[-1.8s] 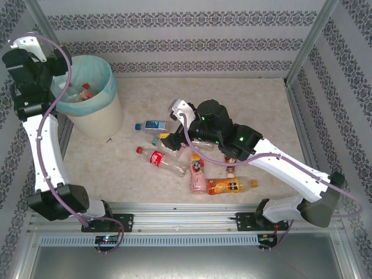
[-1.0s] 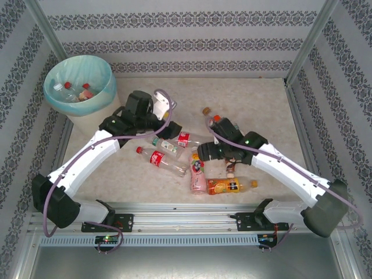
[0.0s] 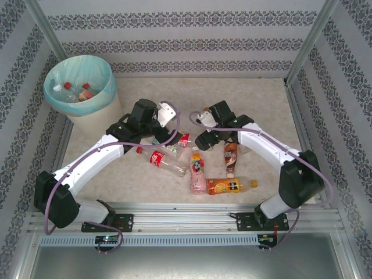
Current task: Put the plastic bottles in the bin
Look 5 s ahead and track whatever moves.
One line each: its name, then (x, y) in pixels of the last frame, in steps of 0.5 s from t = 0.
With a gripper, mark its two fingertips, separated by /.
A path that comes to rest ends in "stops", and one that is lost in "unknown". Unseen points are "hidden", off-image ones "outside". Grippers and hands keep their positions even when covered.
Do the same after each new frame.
clear cola bottle with red label: (189, 141) (189, 141) (190, 140) (192, 134) (194, 123) (188, 116) (181, 115) (177, 111) (131, 74) (89, 64) (88, 80)
robot's left gripper: (166, 117)/(180, 132) (148, 109)/(166, 121) (147, 109)/(165, 121) (147, 109)/(165, 121) (143, 105)/(163, 115) (145, 94)/(159, 93) (151, 96)/(160, 92) (155, 94)/(159, 92) (111, 53)/(116, 52) (45, 37)/(55, 35) (72, 70)/(79, 69)
robot's right gripper: (199, 143)/(212, 133) (200, 147)/(208, 136) (201, 149)/(207, 139) (205, 144)/(210, 136) (209, 138)/(214, 130) (200, 128)/(206, 120) (191, 129)/(197, 122) (189, 129)/(195, 121) (180, 120)/(196, 103) stops

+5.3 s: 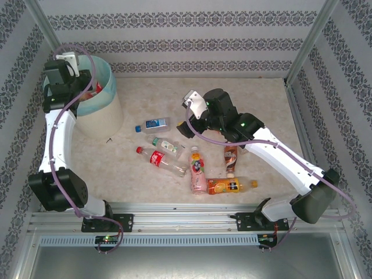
robot's left gripper: (78, 74)/(85, 73) (79, 83)/(86, 83) (82, 83)/(89, 82) (75, 83)/(94, 80) (83, 67)/(106, 68) (142, 75)/(160, 85) (126, 67)/(148, 76) (108, 63)/(133, 69) (92, 42)/(120, 50) (132, 85)/(151, 94) (133, 89)/(152, 98)
robot's right gripper: (180, 124)/(196, 106) (179, 128)/(194, 110) (181, 134)/(196, 116) (180, 132)/(195, 114) (196, 126)/(215, 114) (198, 128)/(216, 118) (194, 130)/(210, 120) (194, 128)/(210, 118) (188, 124)/(203, 114) (186, 167)/(201, 158) (193, 175)/(210, 169)

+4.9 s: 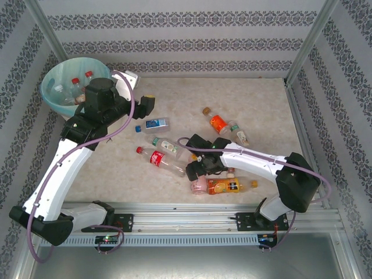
pink bottle with white cap: (198, 171) (198, 169) (200, 164) (201, 156) (200, 136) (196, 120) (189, 123) (149, 104) (109, 84) (79, 70) (87, 82)
robot's left gripper: (133, 88)/(152, 97) (136, 89)/(155, 97) (136, 84)/(155, 92) (142, 80)/(160, 88) (150, 68)/(168, 75) (172, 84)/(182, 89) (183, 95)/(187, 96) (178, 90)/(180, 91) (107, 39)/(113, 41) (55, 43)/(61, 42) (79, 66)/(83, 65)
robot's right gripper: (193, 175)/(211, 169) (191, 174)/(204, 170) (194, 168)/(203, 166) (197, 163)/(204, 162) (196, 143)/(203, 140) (191, 128)/(198, 124) (184, 132)/(191, 127) (179, 129)/(195, 118) (173, 110)/(191, 95) (170, 114)/(188, 99) (173, 117)/(191, 101)

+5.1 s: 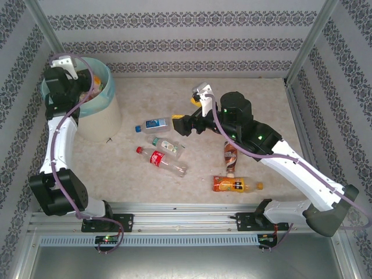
pink bottle with white cap: (89, 84) (86, 89) (81, 93) (81, 96) (81, 98) hidden hidden hidden hidden (81, 99) (81, 99)
robot's left gripper: (81, 72)/(86, 71) (84, 83)/(89, 82) (75, 85)/(80, 83) (82, 86)/(86, 85) (78, 88)/(92, 86) (62, 61)/(79, 59) (99, 66)/(112, 66) (164, 112)/(173, 121) (154, 119)/(167, 122) (131, 112)/(147, 113) (124, 105)/(141, 107)
robot's right gripper: (173, 117)/(190, 102) (170, 118)/(188, 104) (170, 119)/(188, 105) (168, 120)/(186, 106) (169, 121)/(186, 106) (170, 120)/(188, 105) (171, 125)/(186, 113) (205, 148)/(223, 145) (179, 165)/(192, 153) (172, 174)/(181, 162) (175, 174)/(181, 165)

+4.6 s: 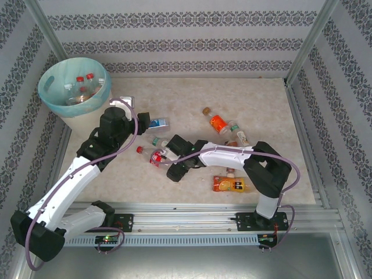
clear cola bottle with red label: (163, 161) (165, 152) (167, 142) (173, 127) (179, 112) (143, 97) (66, 69) (65, 93) (72, 99) (75, 98) (77, 98)
robot's left gripper: (130, 112)/(146, 113) (123, 102)/(140, 104) (131, 75)/(149, 78) (158, 78)/(166, 78) (162, 79)/(165, 79) (127, 58)/(131, 58) (41, 38)/(48, 37) (44, 71)/(50, 70) (57, 81)/(63, 80) (60, 73)/(66, 72) (69, 90)/(74, 89)
robot's right gripper: (172, 175)/(181, 163) (175, 175)/(181, 165) (182, 156)/(189, 147) (187, 132)/(196, 124) (186, 135)/(194, 127) (182, 131)/(199, 116) (176, 132)/(192, 115) (175, 133)/(190, 116) (173, 134)/(188, 117) (172, 135)/(187, 119) (171, 136)/(186, 120)

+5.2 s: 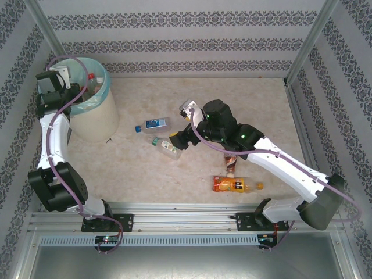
clear cola bottle with red label: (78, 98) (80, 99) (85, 97) stops
orange-label bottle with brown cap: hidden hidden hidden hidden (216, 121) (216, 121) (216, 121) (216, 121) (215, 119) (191, 118) (176, 118)
robot's left gripper: (69, 89)/(75, 88) (72, 90)/(87, 87) (83, 82)/(93, 79) (85, 74)/(93, 71) (156, 80)/(166, 86) (185, 117)/(193, 125) (174, 112)/(184, 118) (164, 108)/(176, 113) (161, 100)/(175, 104) (159, 92)/(170, 91) (162, 97)/(169, 94)
robot's right gripper: (170, 135)/(185, 119) (170, 135)/(185, 119) (170, 136)/(185, 120) (171, 132)/(186, 118) (209, 131)/(226, 131) (216, 140)/(233, 139) (210, 119)/(225, 115) (210, 126)/(224, 122) (211, 122)/(220, 119) (181, 120)/(189, 116) (174, 121)/(181, 118)

